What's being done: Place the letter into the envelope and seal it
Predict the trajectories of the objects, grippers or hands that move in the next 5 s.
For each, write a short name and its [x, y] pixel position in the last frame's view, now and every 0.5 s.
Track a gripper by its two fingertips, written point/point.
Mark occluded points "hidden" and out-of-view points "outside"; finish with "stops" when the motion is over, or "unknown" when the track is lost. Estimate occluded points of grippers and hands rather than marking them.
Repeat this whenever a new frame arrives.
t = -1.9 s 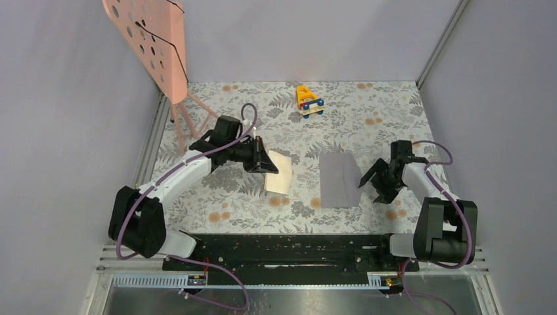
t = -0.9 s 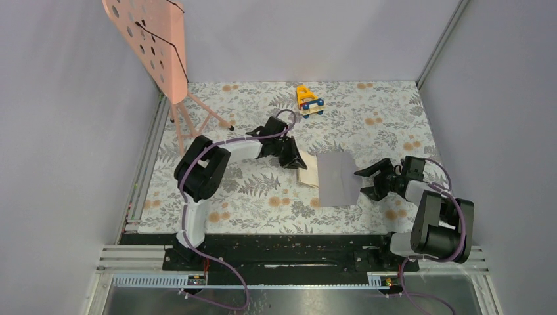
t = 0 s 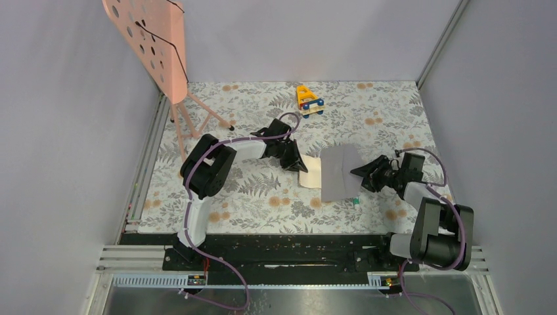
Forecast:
cream folded letter: [311, 172] [311, 172] [304, 169] [306, 157] [311, 165] [314, 172] [314, 176] [314, 178] [314, 178] [309, 172] [300, 164]
grey envelope: [341, 173] [341, 171] [341, 169] [341, 168] [352, 169] [359, 171] hidden [413, 182] [407, 185] [395, 168] [382, 147]
green and white glue stick: [356, 198] [361, 198] [368, 197] [376, 196] [384, 196] [394, 195] [405, 195] hidden hidden hidden [350, 175]
robot's left gripper: [307, 171]/[307, 171] [307, 171]/[307, 171] [302, 171]/[303, 170] [304, 158]/[305, 158] [313, 170]/[314, 170] [313, 170]/[313, 170] [312, 174]/[312, 174] [313, 177]/[313, 176] [312, 177]/[313, 176] [311, 176]/[312, 176] [303, 164]/[304, 164]
robot's right gripper: [351, 171]/[354, 178] [343, 167]/[346, 173] [345, 170]/[345, 170] [342, 169]/[342, 169] [341, 175]/[341, 175] [381, 159]/[381, 159] [431, 173]/[431, 173] [417, 174]/[417, 174] [400, 175]/[400, 175] [403, 163]/[403, 163] [396, 148]/[396, 148]

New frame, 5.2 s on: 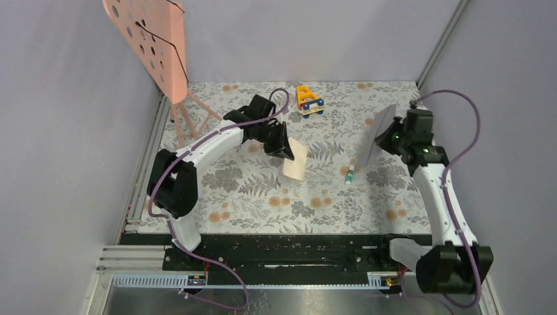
cream folded letter: [295, 159] [289, 155] [284, 152] [285, 150] [308, 155] [312, 161] [312, 168] [313, 171] [314, 176] [314, 180] [315, 181]
grey envelope: [376, 137] [359, 132] [342, 128] [329, 132] [330, 164] [329, 168] [327, 166] stops
green and white glue stick: [350, 175] [337, 171] [323, 167] [313, 164] hidden hidden hidden hidden hidden hidden hidden
robot's left gripper: [293, 158]/[294, 158] [276, 157]/[276, 157] [276, 156]/[276, 156] [282, 146]/[283, 146] [309, 153]/[309, 153] [312, 159]/[313, 159] [310, 166]/[310, 165] [310, 167]/[311, 167] [311, 176]/[311, 175] [315, 177]/[316, 177] [316, 179]/[317, 179]
robot's right gripper: [376, 139]/[376, 139] [340, 147]/[340, 147] [331, 148]/[331, 148] [331, 141]/[331, 141] [332, 167]/[332, 167] [329, 169]/[329, 169] [328, 166]/[328, 166] stops

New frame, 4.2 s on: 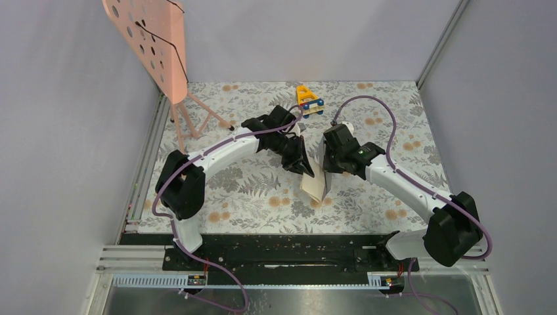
cream folded letter: [313, 179] [315, 181] [316, 181] [313, 179] [311, 177] [308, 175] [305, 173] [305, 175] [306, 178] [295, 164] [282, 149]
grey envelope: [326, 166] [325, 166] [324, 166] [322, 169] [320, 171] [317, 175] [313, 178] stops
robot's left gripper: [313, 176]/[314, 176] [316, 177]/[316, 177] [315, 178]/[316, 178] [311, 177]/[312, 176] [311, 174]/[311, 174] [309, 174]/[309, 173] [304, 169]/[305, 169] [308, 169]/[309, 169] [309, 169]/[309, 169] [305, 171]/[305, 171] [280, 146]/[281, 146]
robot's right gripper: [326, 167]/[326, 167] [325, 167]/[325, 167] [324, 168]/[324, 168] [324, 171]/[324, 171] [320, 171]/[320, 171] [319, 173]/[319, 173] [314, 176]/[314, 176] stops

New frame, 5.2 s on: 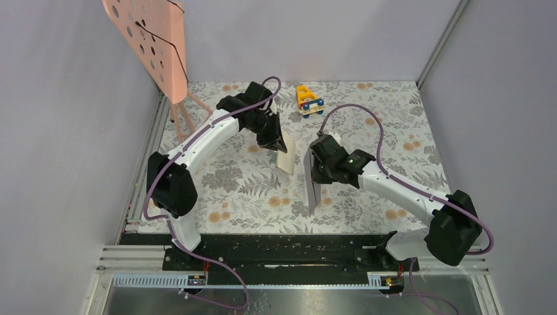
cream folded letter: [285, 153] [289, 160] [293, 166] [294, 165] [295, 165] [290, 163] [292, 169] [294, 175] [292, 176] [293, 173] [300, 154]
grey envelope: [312, 180] [314, 182] [316, 184] [312, 182] [308, 181] [307, 182] [308, 183] [307, 185] [307, 195] [307, 200] [306, 200]
robot's left gripper: [286, 151]/[287, 151] [292, 157]/[293, 157] [293, 161]/[294, 160] [292, 169]/[293, 169] [295, 165]/[295, 165] [288, 161]/[288, 161] [292, 169]/[292, 169] [295, 173]/[296, 173] [293, 173]/[293, 173] [290, 172]/[290, 172] [301, 153]/[302, 153]
robot's right gripper: [313, 178]/[313, 178] [317, 174]/[317, 174] [309, 182]/[309, 182] [311, 185]/[311, 185] [306, 181]/[306, 181] [308, 184]/[308, 184] [308, 184]/[308, 184] [308, 184]/[308, 184] [312, 196]/[317, 197] [326, 184]/[339, 186] [315, 161]/[327, 163]

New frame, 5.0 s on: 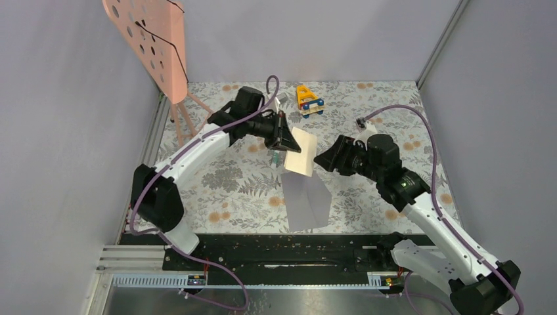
cream folded letter: [300, 151] [303, 144] [318, 139] [340, 138] hidden [337, 189] [336, 190] [333, 192] [326, 192] stops
robot's left gripper: [301, 150]/[301, 150] [303, 139]/[303, 139] [303, 140]/[304, 140] [278, 155]/[289, 150] [272, 169]/[284, 164] [306, 176]/[315, 174] [318, 191]/[325, 189] [324, 187]/[331, 185] stops
robot's right gripper: [315, 158]/[326, 160] [308, 148]/[316, 151] [309, 149]/[309, 149] [356, 160]/[356, 160] [331, 182]/[356, 177] [346, 178]/[364, 185] [339, 176]/[355, 186] [331, 175]/[343, 186] [331, 186]/[339, 195] [335, 190]/[345, 204] [328, 185]/[333, 200]

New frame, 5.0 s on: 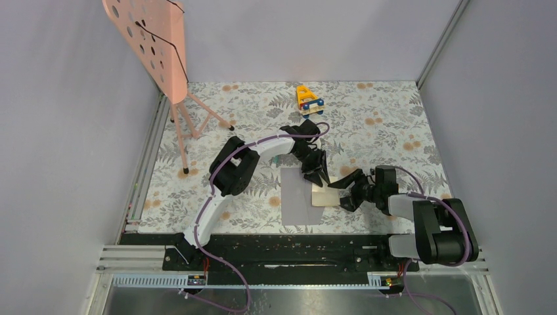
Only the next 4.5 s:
cream folded letter: [326, 191] [326, 191] [326, 194] [326, 197] [325, 197] [322, 192] [319, 186] [319, 182] stops
robot's left gripper: [322, 185]/[329, 183] [322, 186]/[328, 183] [296, 178]/[305, 176] [275, 192]/[283, 191] [279, 193]/[286, 191] [282, 192]/[289, 190] stops
robot's right gripper: [329, 185]/[333, 200] [331, 189]/[331, 189] [337, 190]/[337, 190] [334, 194]/[334, 194] [327, 194]/[327, 194] [323, 190]/[323, 190] [321, 184]/[321, 184] [324, 175]/[324, 175] stops

